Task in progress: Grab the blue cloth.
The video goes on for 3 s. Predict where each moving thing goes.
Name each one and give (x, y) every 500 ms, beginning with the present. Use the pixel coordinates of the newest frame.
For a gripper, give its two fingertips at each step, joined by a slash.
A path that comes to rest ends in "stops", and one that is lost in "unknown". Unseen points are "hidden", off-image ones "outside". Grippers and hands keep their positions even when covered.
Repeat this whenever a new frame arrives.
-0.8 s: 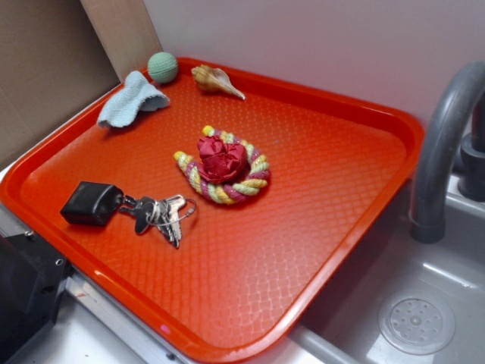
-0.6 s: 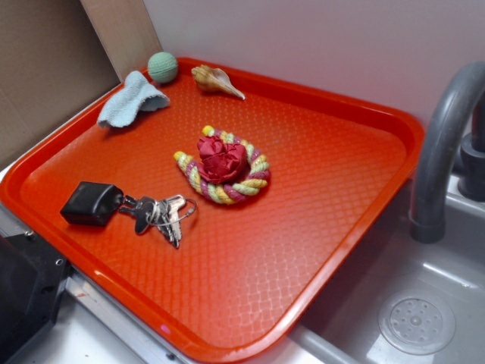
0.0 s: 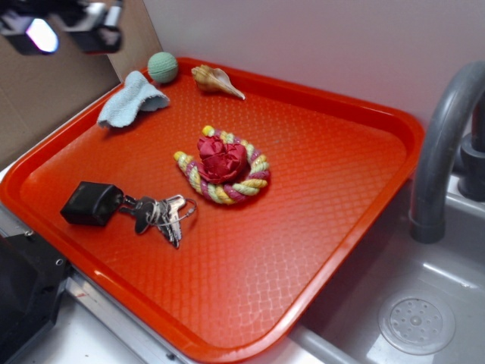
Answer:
robot's right gripper: (44, 44)/(95, 44) (90, 82)/(141, 69) (93, 85)/(140, 74) (115, 104)/(159, 97) (138, 101)/(174, 96) (141, 102)/(161, 100) (131, 103)/(143, 101)

